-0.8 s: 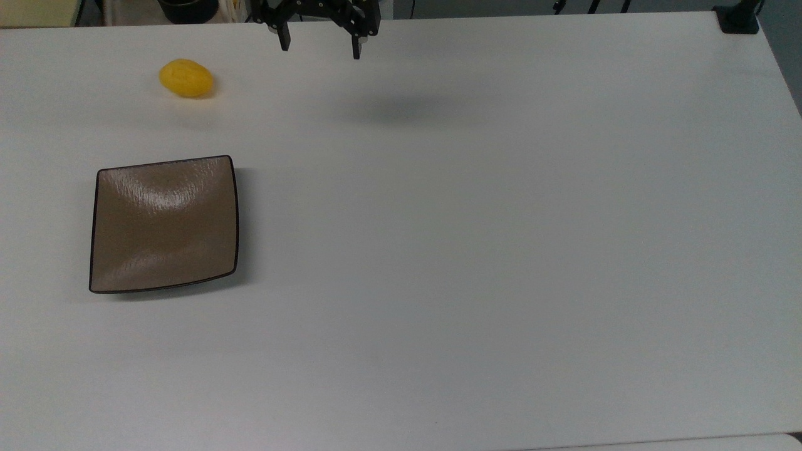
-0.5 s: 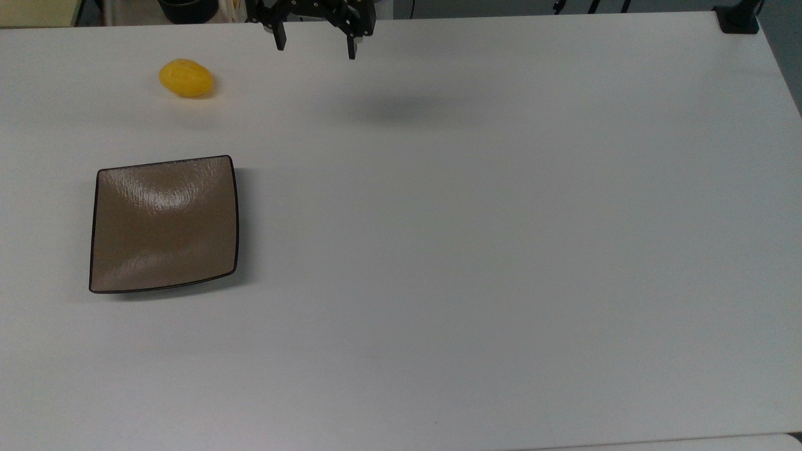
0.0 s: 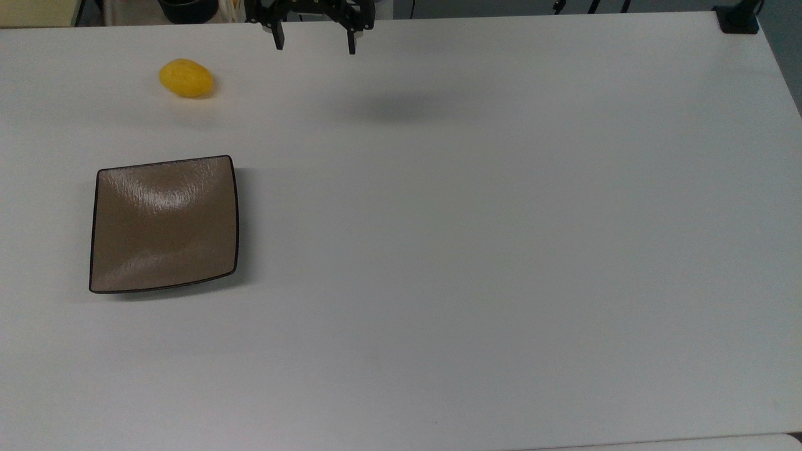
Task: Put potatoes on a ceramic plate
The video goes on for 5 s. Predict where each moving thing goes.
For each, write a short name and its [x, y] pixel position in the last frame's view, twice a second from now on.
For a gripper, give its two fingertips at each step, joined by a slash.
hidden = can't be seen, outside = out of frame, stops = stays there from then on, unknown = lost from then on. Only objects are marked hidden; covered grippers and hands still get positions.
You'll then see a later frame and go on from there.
yellow potato: [187, 79] [187, 79] [187, 79] [187, 79] [187, 79] [187, 79] [183, 78] [178, 89] [176, 139] [144, 230] [153, 224]
gripper: [284, 45]/[350, 49] [246, 40]/[307, 27] [189, 38]/[239, 9] [154, 65]/[193, 33] [168, 86]/[201, 51] [173, 93]/[201, 59] [176, 92]/[196, 66] [161, 103]/[191, 81] [144, 137]/[188, 130] [149, 180]/[206, 181] [153, 168]/[210, 172]

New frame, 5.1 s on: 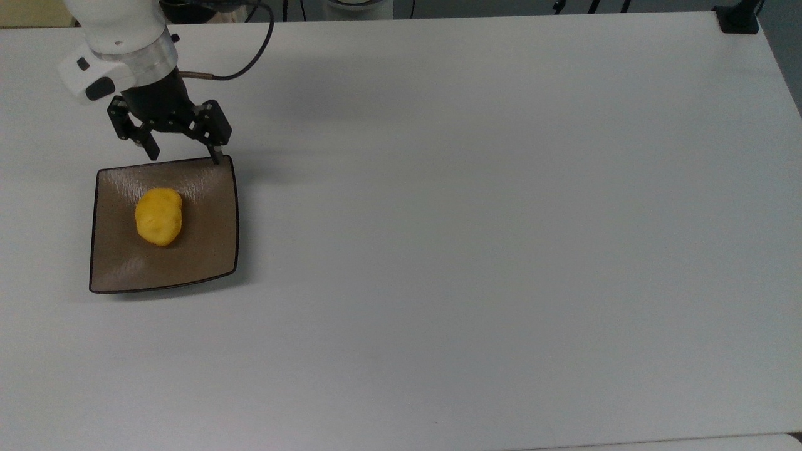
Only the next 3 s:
gripper: [157, 157]/[215, 161] [241, 115]/[297, 123] [339, 92]/[400, 103] [327, 84]/[389, 91] [310, 80]/[373, 86] [305, 74]/[369, 77] unknown

